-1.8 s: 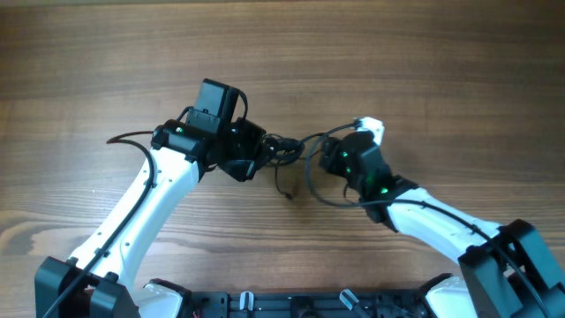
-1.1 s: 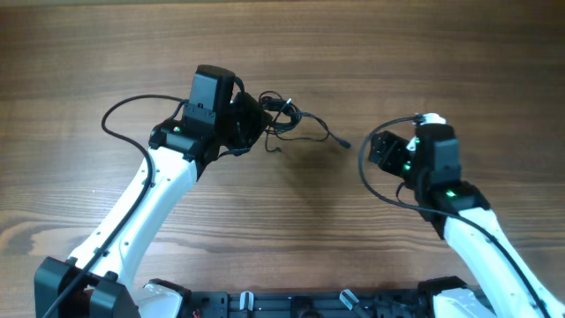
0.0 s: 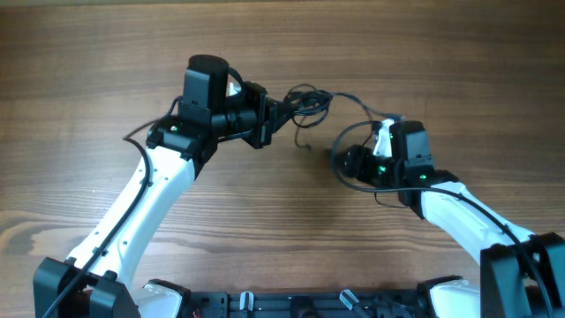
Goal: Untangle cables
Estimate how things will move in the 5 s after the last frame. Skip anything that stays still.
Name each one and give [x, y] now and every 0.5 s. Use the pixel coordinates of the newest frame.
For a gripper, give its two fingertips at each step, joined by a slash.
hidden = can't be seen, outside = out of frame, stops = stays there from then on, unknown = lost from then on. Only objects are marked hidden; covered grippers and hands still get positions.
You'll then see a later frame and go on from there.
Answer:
black cable: [322, 105] [311, 108] [358, 139] [354, 148] [345, 134] [339, 122] [346, 119] [354, 116] [360, 117] [359, 122] [345, 120]
long thin black cable: [309, 107] [308, 107] [357, 141] [351, 149] [342, 133] [335, 120] [343, 120] [351, 121] [356, 124] [355, 130] [343, 127]
coiled black cable: [308, 104] [305, 102] [354, 140] [350, 146] [340, 130] [335, 116] [343, 116] [352, 115] [358, 117] [356, 124] [342, 121]
robot's left gripper: [297, 109]/[297, 109] [294, 107]/[294, 107] [343, 138]/[343, 139] [330, 125]/[344, 135] [341, 137]/[341, 137] [313, 107]/[313, 107] [318, 99]/[318, 99] [344, 116]/[344, 116] [359, 112]/[359, 112] [364, 127]/[364, 127] [365, 128]/[365, 128]
robot's right gripper: [336, 159]/[353, 165] [369, 138]/[389, 143] [366, 136]/[378, 131] [361, 141]/[361, 141] [362, 138]/[362, 138] [359, 131]/[370, 134] [335, 142]/[335, 142] [352, 133]/[352, 133] [361, 127]/[361, 127] [358, 124]/[358, 124] [355, 127]/[357, 127]

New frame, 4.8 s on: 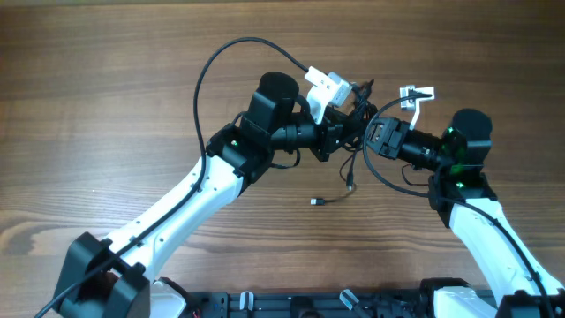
black cable: [358, 123] [324, 115] [338, 144] [336, 155] [334, 153] [333, 148] [331, 142] [335, 152] [339, 150] [358, 123] [357, 139]
long thin black cable: [355, 131] [324, 123] [336, 148] [333, 160] [331, 157] [330, 151] [328, 144] [329, 157] [331, 157] [350, 141] [347, 150]
coiled black cable: [356, 125] [322, 116] [334, 144] [332, 156] [329, 156] [327, 152] [324, 147] [326, 160] [326, 162] [340, 155] [341, 158]
robot's left gripper: [364, 129]/[364, 129] [320, 109]/[320, 109] [341, 148]/[341, 148] [344, 151]/[344, 151] [344, 149]/[344, 149] [345, 154]/[345, 155] [331, 134]/[331, 134] [332, 153]/[332, 153] [340, 164]/[340, 165] [296, 145]/[330, 156] [329, 128]/[354, 146]
robot's right gripper: [349, 123]/[350, 123] [368, 139]/[369, 114] [365, 114]/[382, 99] [344, 130]/[357, 109] [375, 95]/[400, 102] [453, 91]/[475, 119] [399, 122]/[421, 144] [357, 124]/[362, 148] [338, 118]/[341, 142] [362, 85]/[362, 85] [360, 102]/[360, 102]

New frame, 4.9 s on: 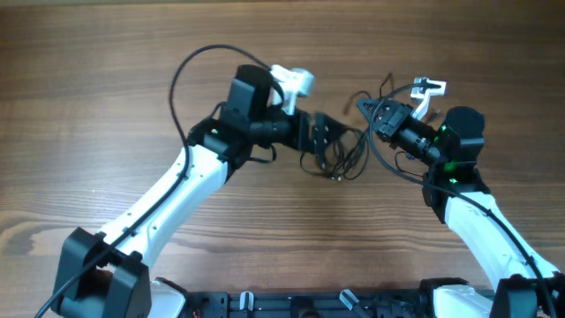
black cable: [355, 139] [365, 142] [348, 137] [328, 133] [328, 133] [343, 123] [362, 110] [409, 113] [474, 127] [540, 140] [557, 158]
long thin black cable: [346, 149] [353, 155] [337, 147] [315, 140] [312, 141] [321, 151] [333, 164] [327, 168] [308, 167] [290, 166] [286, 166]
coiled black cable: [340, 157] [346, 161] [333, 155] [311, 149] [308, 151] [317, 164] [330, 179] [322, 185] [299, 183] [276, 182] [272, 182]
robot's left gripper: [316, 120]/[346, 132] [346, 133]/[371, 157] [328, 127]/[328, 127] [252, 148]/[282, 122] [250, 148]/[279, 122] [268, 138]/[298, 116] [314, 158]/[342, 163] [303, 174]/[327, 177] [245, 161]/[245, 161] [237, 148]/[237, 148] [273, 152]/[273, 152]
robot's right gripper: [359, 102]/[359, 102] [372, 98]/[372, 99] [386, 112]/[398, 142] [363, 122]/[385, 141] [329, 125]/[346, 139] [326, 109]/[326, 109] [335, 89]/[335, 89] outside outside outside outside

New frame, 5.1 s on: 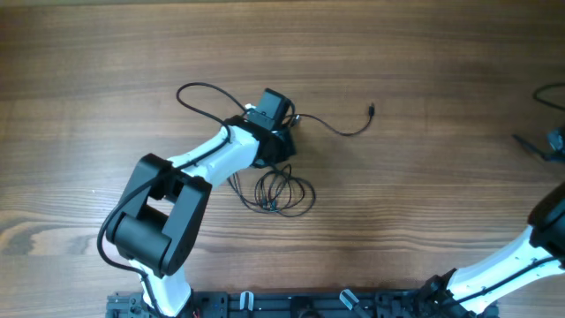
black cable: [558, 162] [556, 187] [556, 187] [556, 187] [556, 187] [556, 187] [556, 187] [556, 187] [556, 187] hidden hidden
long thin black cable: [286, 166] [286, 166] [286, 166] [283, 166] [283, 166] [296, 138] [321, 121] [332, 119] [347, 121] [375, 126] [390, 135]
coiled black cable: [272, 182] [272, 182] [271, 181] [269, 178] [269, 178] [282, 149] [315, 127] [321, 128] [319, 133] [282, 152] [251, 168]
robot's left gripper: [282, 153]/[283, 153] [286, 154]/[286, 154] [272, 154]/[276, 152] [198, 122]/[231, 95] [193, 141]/[226, 114] [199, 159]/[223, 142] [261, 154]/[296, 145] [278, 155]/[314, 137] [282, 154]/[319, 132] [272, 150]/[272, 150] [160, 164]/[160, 164]
robot's right gripper: outside outside [474, 95]/[493, 128] [299, 152]/[330, 167] [251, 169]/[270, 176] [287, 89]/[287, 89] [310, 62]/[310, 62] [341, 66]/[341, 67] [338, 77]/[338, 77] [379, 72]/[379, 72] [551, 90]/[551, 90]

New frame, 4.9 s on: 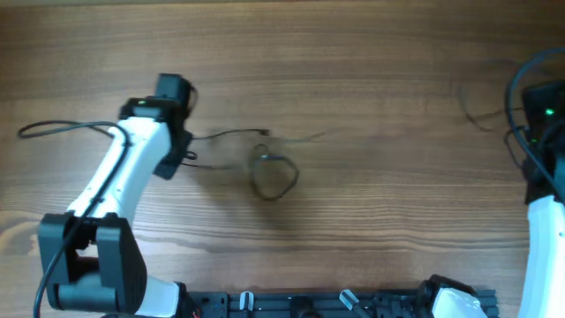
long thin black cable: [397, 130] [359, 156] [337, 169] [327, 175] [325, 177] [324, 177] [331, 149] [446, 57] [486, 62] stops
coiled black cable: [252, 168] [246, 170] [244, 175] [238, 179] [230, 172] stops
robot's left gripper: [166, 163]/[166, 163] [192, 144]/[193, 144] [202, 143]/[203, 141] [194, 143]/[196, 140] [161, 148]/[163, 145] [161, 151]/[164, 146] [162, 154]/[166, 149] [168, 156]/[172, 149] [176, 155]/[178, 151] [177, 154]/[180, 150] [177, 150]/[181, 145]
robot's right gripper: [554, 89]/[554, 90] [439, 74]/[439, 74] [320, 142]/[323, 141] [284, 202]/[301, 185] [293, 215]/[317, 192] [285, 221]/[307, 202] [337, 133]/[337, 133] outside [526, 30]/[528, 30] [473, 41]/[513, 48] [450, 53]/[489, 50]

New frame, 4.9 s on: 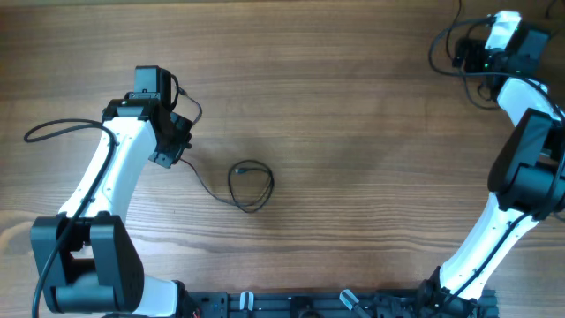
long thin black cable: [486, 60] [486, 57] [486, 57] [489, 57] [493, 57] [500, 58] [514, 61] [528, 84] [486, 131] [489, 99] [517, 75]
robot's left gripper: [177, 150]/[180, 145] [177, 150]/[181, 144] [180, 150]/[183, 144] [186, 151]/[191, 143] [186, 151]/[191, 143] [186, 151]/[191, 143] [192, 152]/[198, 143] [189, 152]/[196, 142] [188, 152]/[195, 143] stops
robot's right gripper: [456, 46]/[495, 47] [449, 60]/[488, 47] [459, 70]/[489, 64] [460, 74]/[483, 72] [467, 69]/[506, 63] [482, 73]/[516, 71] [490, 85]/[490, 85] outside outside outside outside

